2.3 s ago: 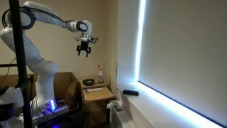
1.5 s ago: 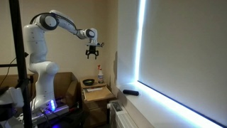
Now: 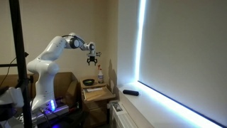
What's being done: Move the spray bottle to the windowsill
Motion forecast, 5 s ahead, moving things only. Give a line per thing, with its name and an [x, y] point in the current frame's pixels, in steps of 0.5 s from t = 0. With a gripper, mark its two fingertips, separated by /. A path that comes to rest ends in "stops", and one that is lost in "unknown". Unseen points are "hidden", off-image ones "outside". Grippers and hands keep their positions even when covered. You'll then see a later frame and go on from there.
gripper: [95, 66]/[90, 66] [98, 62]/[92, 63] [97, 63]/[93, 62] [100, 61]/[96, 61] [100, 63]/[97, 63] [107, 59]/[104, 60] [107, 59]/[102, 59] [106, 60]/[101, 59] [101, 65]/[96, 64] [101, 66]/[96, 65] [102, 67]/[97, 67]

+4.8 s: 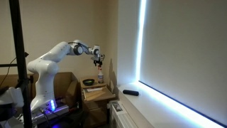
white spray bottle with red trigger: [100, 75] [100, 75] [100, 75] [99, 75] [99, 74] [101, 67] [107, 64] [114, 64] [121, 66] [127, 73] [132, 79]
gripper: [101, 67]/[96, 66] [102, 67]/[97, 67] [102, 68]/[99, 67] [102, 68]/[101, 68] [100, 67]/[99, 67] [102, 59]/[101, 58] [109, 55]/[108, 55] [116, 55]/[116, 55] [119, 53]/[119, 53] [129, 62]/[128, 61] [133, 69]/[133, 69]

